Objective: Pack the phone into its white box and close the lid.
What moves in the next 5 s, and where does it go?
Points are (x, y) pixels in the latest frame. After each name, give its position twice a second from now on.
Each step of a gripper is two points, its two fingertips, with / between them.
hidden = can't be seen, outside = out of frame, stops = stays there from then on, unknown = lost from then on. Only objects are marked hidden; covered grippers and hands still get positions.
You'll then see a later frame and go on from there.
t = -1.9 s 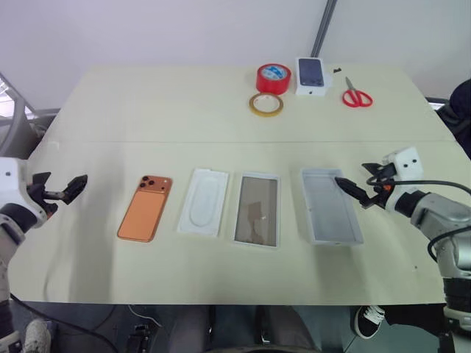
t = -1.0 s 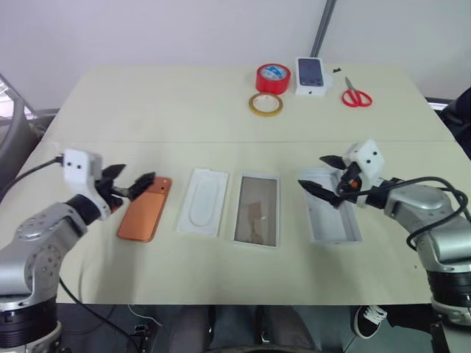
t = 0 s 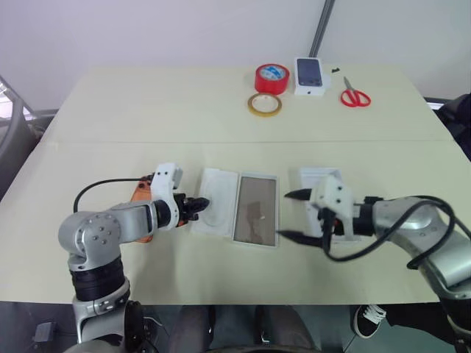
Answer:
white molded insert tray: (216, 201) (212, 193) (196, 161) (205, 156) (235, 187) (235, 193) stops
white box base: (258, 210) (258, 210) (244, 190) (237, 193) stops
orange phone: (145, 208) (145, 208) (145, 208) (145, 208) (145, 208) (145, 208) (145, 208) (144, 208) (143, 209) (146, 209) (173, 212)
left gripper: (209, 201)/(200, 206) (199, 190)/(199, 204) (183, 160)/(182, 170) (191, 156)/(189, 165) (222, 185)/(222, 196) (226, 166)/(222, 174) (181, 197)/(158, 183) (162, 198)/(141, 193) (143, 200)/(124, 203) (153, 204)/(132, 210) (183, 210)/(163, 214)
right gripper: (276, 232)/(284, 196) (260, 247)/(261, 236) (247, 227)/(248, 221) (248, 221)/(252, 190) (269, 210)/(275, 179) (260, 180)/(261, 176) (223, 177)/(224, 174) (210, 188)/(211, 185) (197, 199)/(197, 196) (190, 209)/(191, 206) (195, 214)/(195, 210)

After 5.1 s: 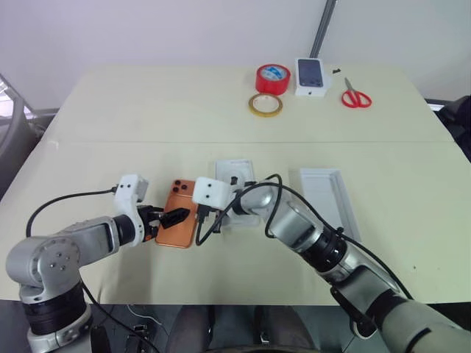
white box base: (237, 193) (237, 193) (237, 193) (237, 193) (238, 193) (241, 193) (241, 193) (241, 193) (241, 193) (246, 195) (275, 205)
orange phone: (180, 213) (180, 213) (181, 212) (183, 213) (186, 210) (183, 182) (236, 187) (239, 190) (238, 192) (244, 194) (273, 204)
white box lid with orange phone picture: (330, 206) (330, 206) (330, 206) (330, 206) (330, 206) (330, 206) (330, 206) (330, 206) (330, 206) (333, 207) (348, 213)
left gripper: (189, 211)/(169, 215) (190, 210)/(171, 215) (195, 210)/(179, 217) (181, 211)/(175, 217) (183, 213)/(178, 218) (180, 184)/(175, 190) (233, 188)/(227, 194) (235, 190)/(230, 196) (218, 179)/(214, 184) (198, 194)/(195, 197) (237, 203)/(235, 206)
right gripper: (196, 215)/(197, 211) (197, 215)/(197, 212) (197, 216)/(197, 212) (197, 217)/(198, 213) (209, 200)/(210, 196) (251, 185)/(252, 183) (288, 187)/(289, 185) (292, 189)/(294, 187) (290, 189)/(291, 187) (279, 192)/(281, 189) (299, 203)/(300, 200)

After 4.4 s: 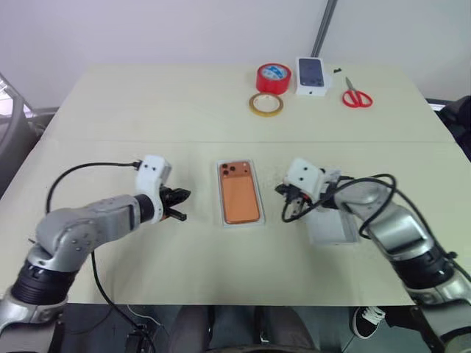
white box base: (241, 193) (269, 203) (298, 212) (309, 216) (305, 214) stops
orange phone: (238, 192) (267, 202) (295, 212) (307, 215) (303, 213) stops
white box lid with orange phone picture: (330, 206) (345, 211) (360, 217) (367, 219) (365, 215) (359, 191) (353, 166) (312, 173) (288, 202) (290, 213) (292, 214)
left gripper: (191, 192)/(188, 196) (230, 201)/(227, 205) (268, 210)/(266, 213) (280, 212)/(278, 214) (266, 201)/(264, 203) (252, 197)/(250, 199) (238, 193)/(235, 195) (244, 188)/(241, 190) (268, 191)/(266, 193) (268, 190)/(266, 192) (267, 214)/(265, 217)
right gripper: (275, 190)/(277, 187) (295, 201)/(296, 198) (315, 212)/(316, 208) (329, 217)/(333, 212) (342, 218)/(355, 210) (338, 193)/(347, 188) (334, 168)/(339, 166) (303, 165)/(307, 163) (292, 177)/(296, 176) (322, 195)/(329, 182) (322, 205)/(330, 193)

